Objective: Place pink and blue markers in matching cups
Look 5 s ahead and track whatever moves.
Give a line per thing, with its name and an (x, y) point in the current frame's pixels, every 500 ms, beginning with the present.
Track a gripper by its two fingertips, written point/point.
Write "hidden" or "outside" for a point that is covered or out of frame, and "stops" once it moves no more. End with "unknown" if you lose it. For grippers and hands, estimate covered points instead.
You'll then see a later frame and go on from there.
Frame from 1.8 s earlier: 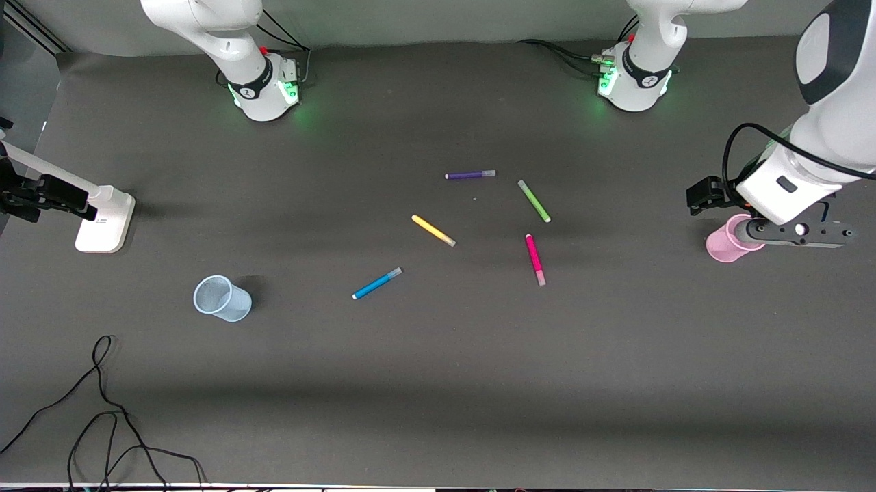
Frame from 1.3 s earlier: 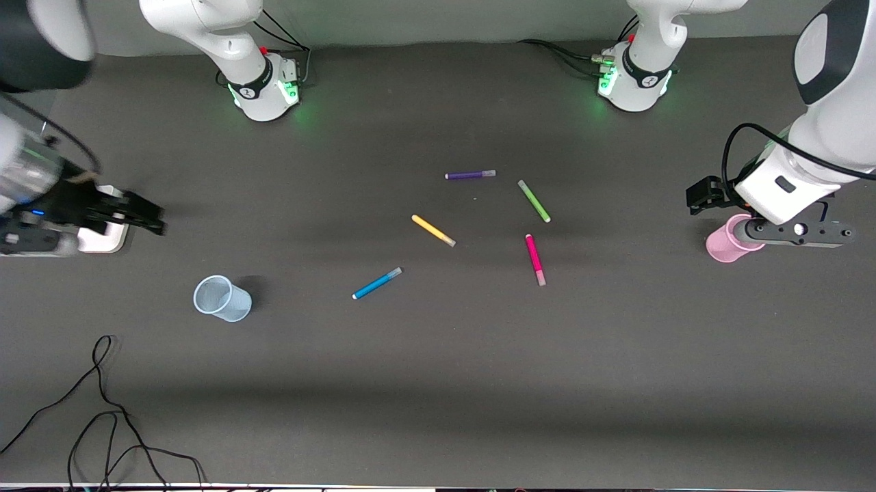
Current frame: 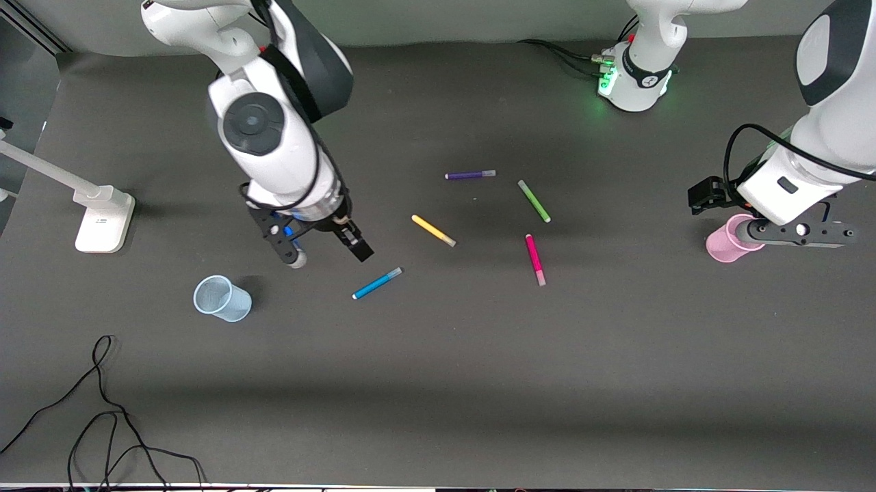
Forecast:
blue marker: (376, 284) (376, 284) (376, 284) (376, 284) (376, 284) (376, 284) (376, 284) (374, 283) (342, 279) (275, 273) (208, 267)
robot's left gripper: (696, 210)/(752, 212) (690, 209)/(745, 210) (625, 216)/(676, 209) (552, 253)/(592, 243) (516, 259)/(553, 253) (525, 254)/(562, 255) (526, 264)/(559, 265) (533, 267)/(554, 267) (539, 270)/(546, 270) (580, 251)/(588, 252) (665, 218)/(674, 221)
robot's right gripper: (337, 219)/(364, 253) (349, 223)/(371, 258) (363, 244)/(383, 278) (373, 260)/(390, 292) (385, 260)/(400, 291) (385, 262)/(399, 291) (390, 273)/(395, 283) (390, 275)/(393, 281) (371, 264)/(375, 271) (318, 245)/(324, 252) (222, 241)/(230, 244)

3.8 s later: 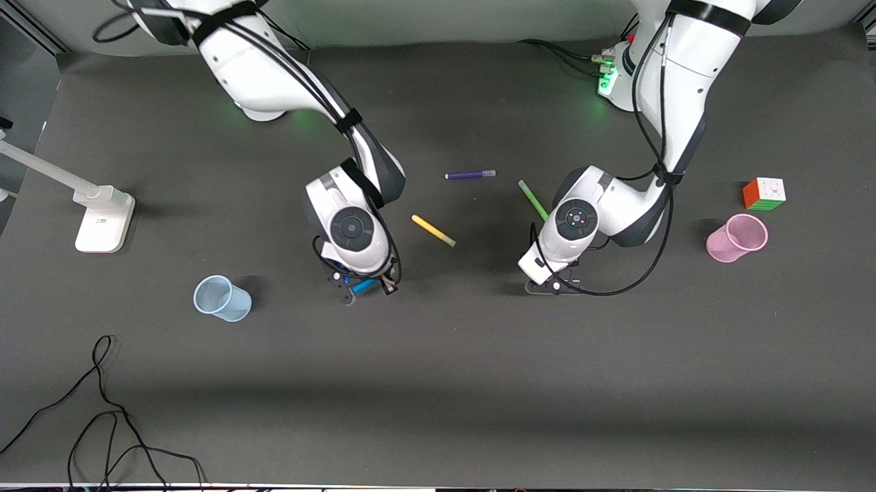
blue marker: (371, 282) (304, 276) (237, 270) (184, 266) (151, 265) (173, 267) (196, 269) (201, 274) (206, 276) (214, 286) (216, 292)
pink marker: hidden hidden hidden hidden (735, 216) (744, 217) (753, 219) (748, 223) (747, 226) (747, 232) (747, 236)
robot's left gripper: (539, 268)/(546, 268) (553, 267)/(561, 267) (625, 225)/(634, 227) (701, 217)/(709, 222) (729, 211)/(734, 218) (754, 209)/(758, 216) (748, 212)/(751, 219) (742, 214)/(745, 221) (731, 223)/(734, 230) (734, 228)/(735, 235) (735, 231)/(737, 238)
robot's right gripper: (382, 272)/(385, 278) (347, 251)/(351, 257) (266, 242)/(273, 247) (162, 243)/(171, 244) (145, 242)/(154, 242) (174, 244)/(181, 244) (190, 250)/(196, 251) (195, 258)/(201, 259) (200, 259)/(206, 260) (203, 260)/(209, 261) (186, 266)/(211, 269)

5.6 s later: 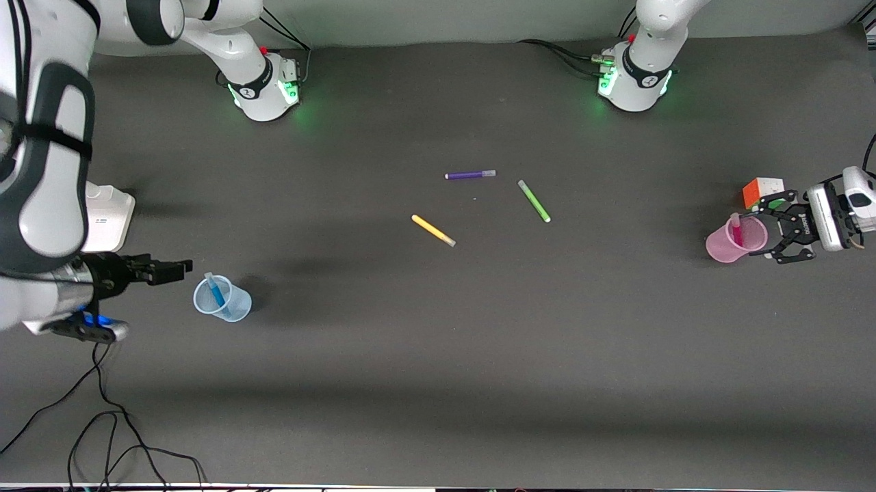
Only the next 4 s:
robot's left gripper: (742, 219)/(751, 253) (790, 192)/(811, 232) (774, 172)/(815, 199) (732, 181)/(788, 192) (700, 181)/(757, 188) (686, 177)/(744, 183) (686, 174)/(742, 179) (685, 175)/(741, 179) (682, 182)/(738, 186)
robot's right gripper: (151, 259)/(190, 265) (133, 240)/(178, 248) (93, 215)/(138, 223) (53, 206)/(98, 215) (49, 206)/(96, 214) (50, 207)/(99, 213) stops

